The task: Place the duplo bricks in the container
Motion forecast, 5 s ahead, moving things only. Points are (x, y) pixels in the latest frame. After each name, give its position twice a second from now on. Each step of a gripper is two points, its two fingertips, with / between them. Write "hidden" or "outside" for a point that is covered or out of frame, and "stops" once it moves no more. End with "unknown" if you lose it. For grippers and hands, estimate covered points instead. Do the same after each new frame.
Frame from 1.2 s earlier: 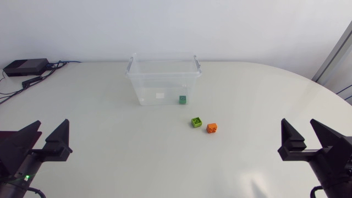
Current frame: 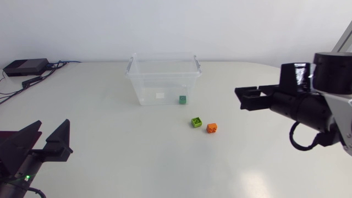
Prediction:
orange duplo brick: (212, 128) (212, 128) (212, 128) (212, 128) hidden hidden hidden (183, 86) stops
lime green duplo brick: (196, 122) (196, 122) (196, 122) (196, 122) (196, 122) (196, 122) (196, 122) (196, 122) (196, 122) (197, 122) (201, 113)
dark green duplo brick: (183, 100) (183, 100) (183, 100) (183, 100) (183, 100) (183, 100) (181, 99) (176, 97) stops
robot's right gripper: (232, 93)/(257, 91) (212, 124)/(232, 120) (205, 132)/(223, 127) (206, 133)/(214, 131) (205, 86)/(212, 84) (190, 59)/(197, 58) (176, 62)/(189, 59) (186, 68)/(208, 63) (191, 111)/(211, 105) (187, 125)/(205, 120) (193, 124)/(200, 122)

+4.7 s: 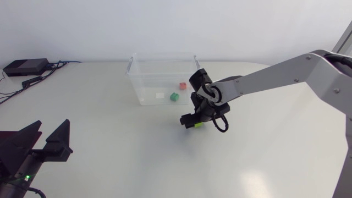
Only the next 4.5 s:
lime green duplo brick: (197, 122) (203, 107) (198, 71) (185, 50) (180, 90) (183, 94) stops
robot's right gripper: (188, 128)/(205, 123) (198, 120)/(204, 118) (194, 58)/(202, 56) (177, 45)/(185, 43) (169, 67)/(184, 63) (194, 35)/(219, 32) (251, 54)/(280, 51) (280, 87)/(312, 85) (289, 105)/(324, 104) (284, 114)/(317, 114)

